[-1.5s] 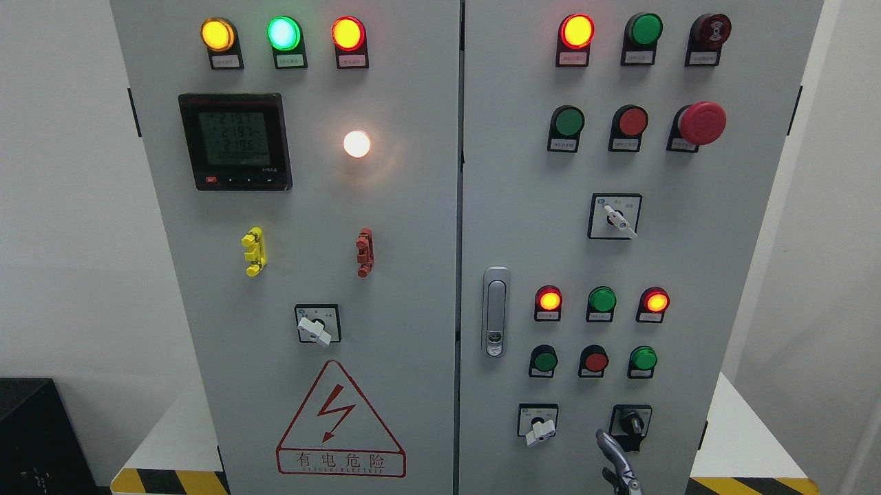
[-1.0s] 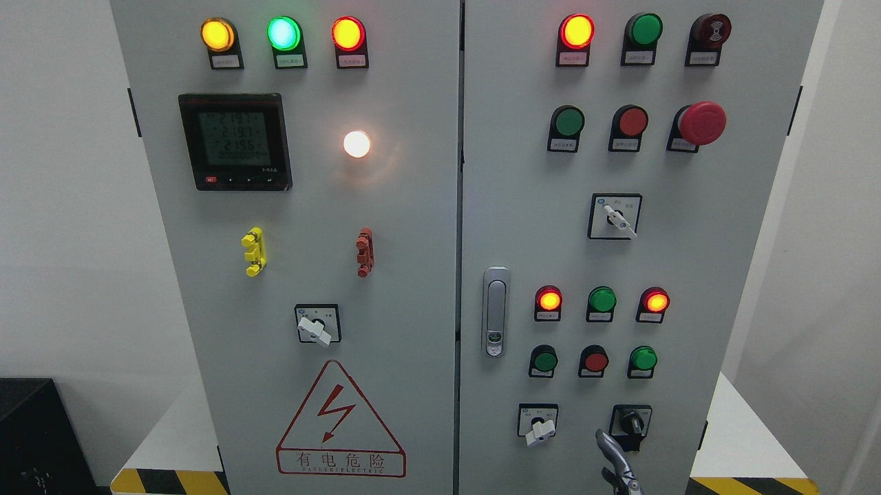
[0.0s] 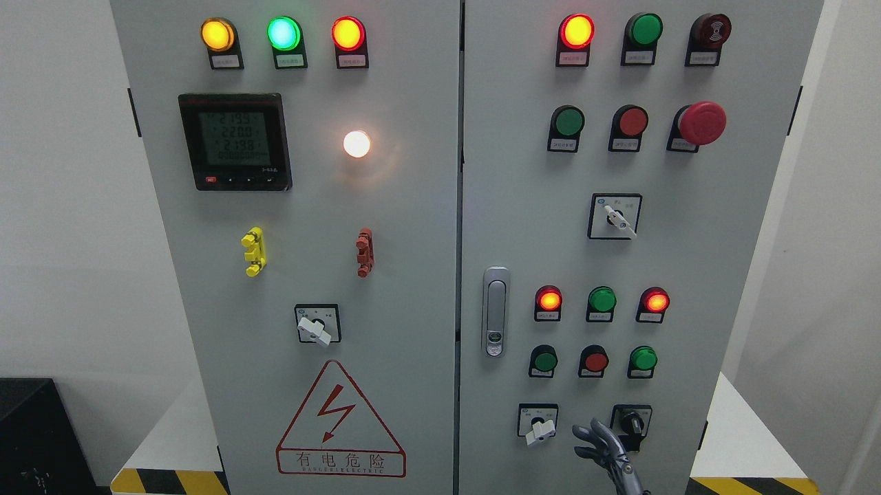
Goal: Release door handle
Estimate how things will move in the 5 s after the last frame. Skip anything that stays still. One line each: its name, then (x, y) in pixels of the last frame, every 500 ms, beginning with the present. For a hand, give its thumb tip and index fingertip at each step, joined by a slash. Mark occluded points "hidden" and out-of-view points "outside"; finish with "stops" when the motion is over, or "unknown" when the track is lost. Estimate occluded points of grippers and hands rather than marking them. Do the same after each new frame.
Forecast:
grey robot hand: (562, 494)/(574, 429) (549, 480)/(574, 409) (537, 465)/(573, 389) (515, 452)/(555, 370) (490, 430)/(527, 349) (478, 416)/(511, 337) (474, 415)/(501, 337) (473, 417)/(498, 339) (468, 411)/(494, 337) (463, 409)/(490, 337) (461, 406)/(490, 337)

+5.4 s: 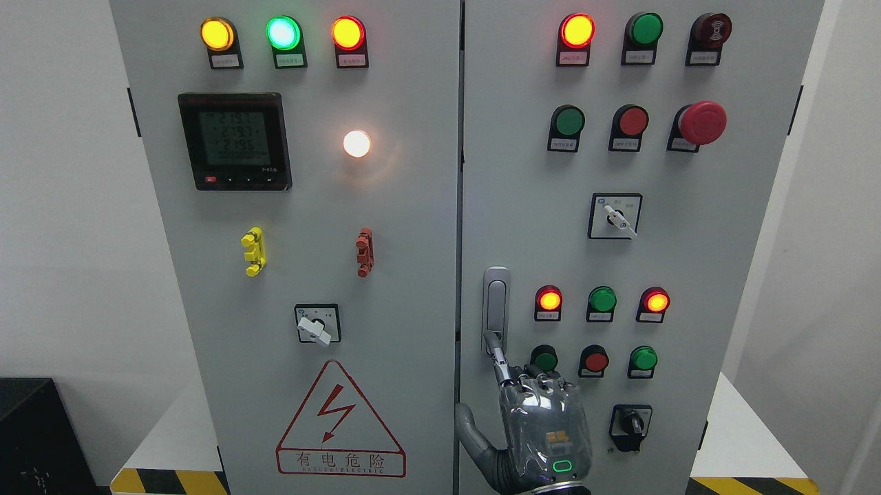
grey robot hand: (461, 406)/(490, 337) (463, 406)/(491, 337) (463, 408)/(491, 337) (463, 411)/(491, 338) (463, 413)/(491, 338) (464, 414)/(491, 338) (464, 415)/(492, 339) (465, 418)/(492, 341) stops

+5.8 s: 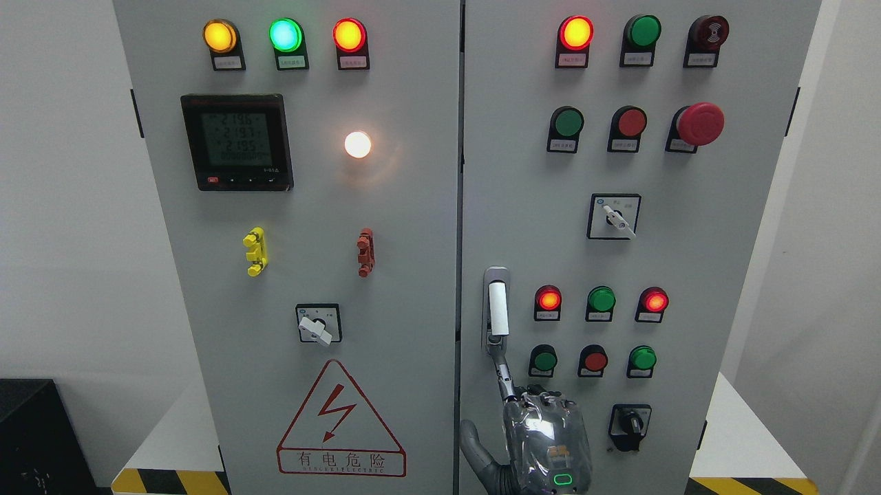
grey robot hand: (465, 422)/(493, 345) (465, 422)/(493, 345) (467, 417)/(495, 346) (468, 414)/(496, 348) (468, 413)/(496, 351) (468, 412)/(497, 354) (472, 409)/(500, 369) (476, 407)/(507, 388) (475, 407)/(520, 399) (480, 396)/(524, 380) (484, 372)/(527, 356)

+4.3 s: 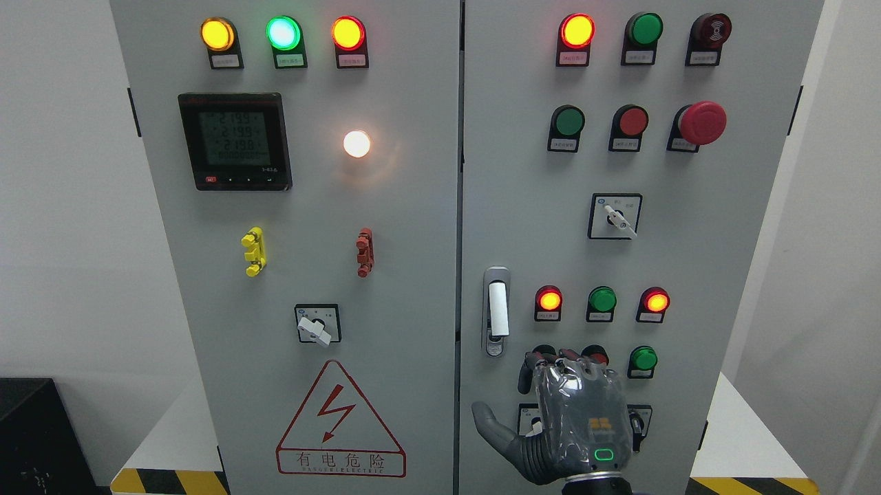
grey robot hand: (478, 404)/(523, 389) (483, 382)/(526, 364) (486, 356)/(529, 344) (485, 347)/(527, 344) (485, 342)/(527, 341) (486, 337)/(529, 337) (486, 336)/(529, 336) (486, 335)/(530, 335) (486, 334)/(530, 334) (490, 331)/(532, 334) (494, 329)/(535, 334)

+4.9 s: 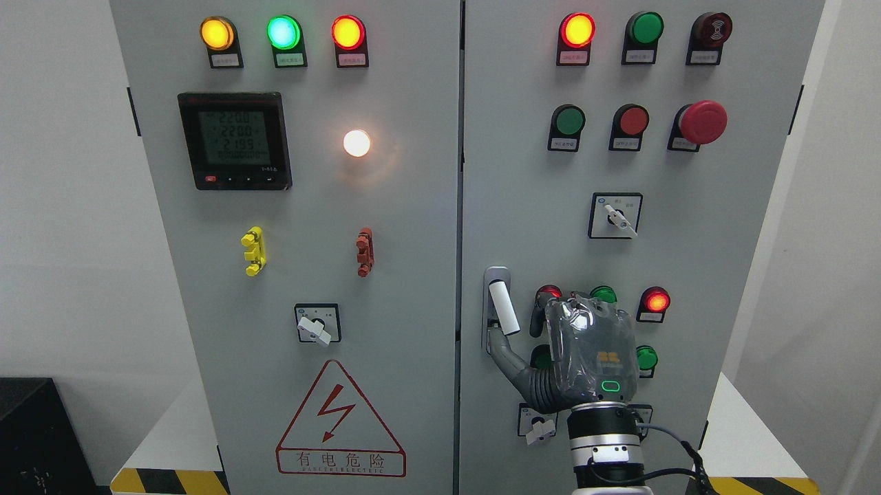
grey robot hand: (493, 329)/(534, 334) (497, 329)/(537, 333) (502, 329)/(540, 332) (507, 328)/(543, 332) (512, 325)/(547, 330) (517, 323)/(552, 328) (523, 322)/(557, 327) (526, 320)/(560, 325) (530, 318)/(563, 320) stops

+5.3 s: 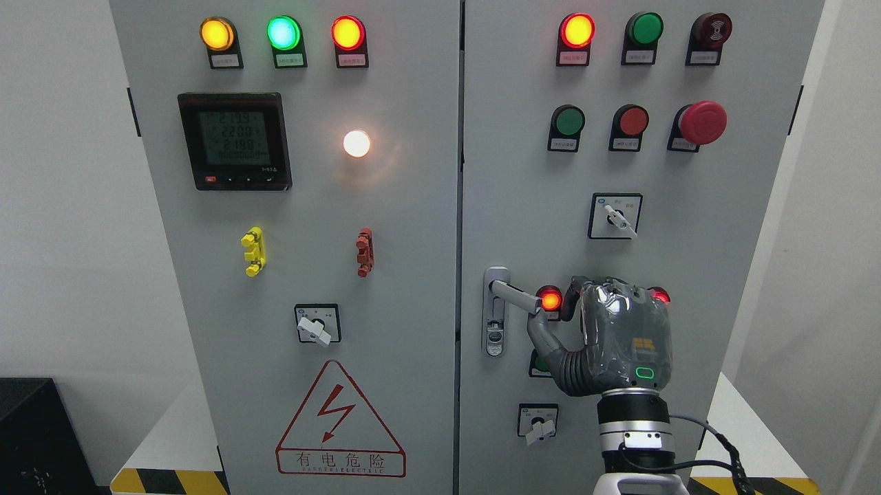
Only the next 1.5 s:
grey robot hand: (534, 313)/(566, 318) (531, 323)/(562, 331) (534, 370)/(562, 362) (565, 399)/(594, 355)

